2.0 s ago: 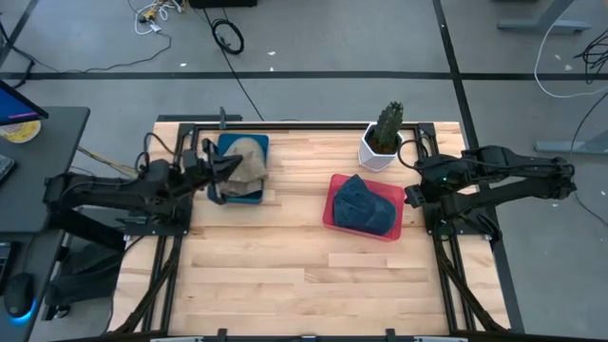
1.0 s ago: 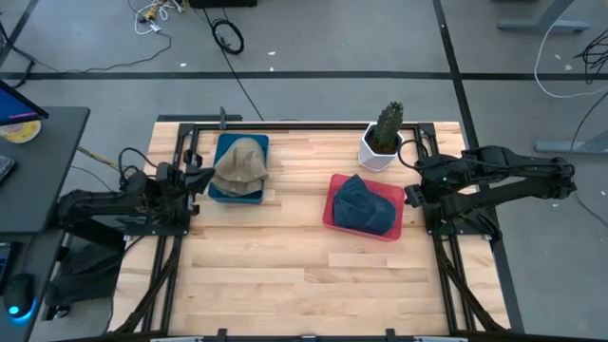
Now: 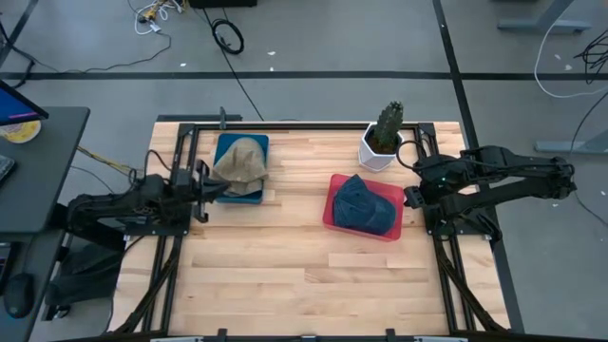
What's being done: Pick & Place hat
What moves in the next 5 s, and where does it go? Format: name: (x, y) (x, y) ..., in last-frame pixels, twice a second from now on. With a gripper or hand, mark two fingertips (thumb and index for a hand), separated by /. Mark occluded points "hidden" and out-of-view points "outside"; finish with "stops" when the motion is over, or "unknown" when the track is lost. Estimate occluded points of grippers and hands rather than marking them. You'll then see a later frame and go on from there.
robot's right gripper: (405, 205)/(405, 205) (404, 205)/(404, 205) (401, 202)/(401, 202) (393, 184)/(393, 183) (389, 181)/(389, 181) (404, 190)/(404, 190) (409, 191)/(409, 191) (401, 198)/(401, 198) (380, 205)/(380, 205) stops

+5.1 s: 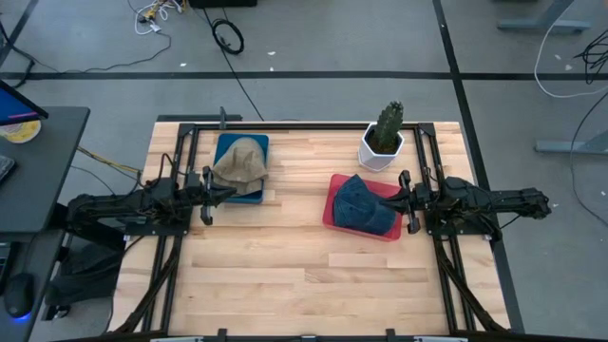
human hand: outside outside outside (7, 282)/(29, 276) (5, 285)/(26, 278) (2, 290)/(20, 281) stops

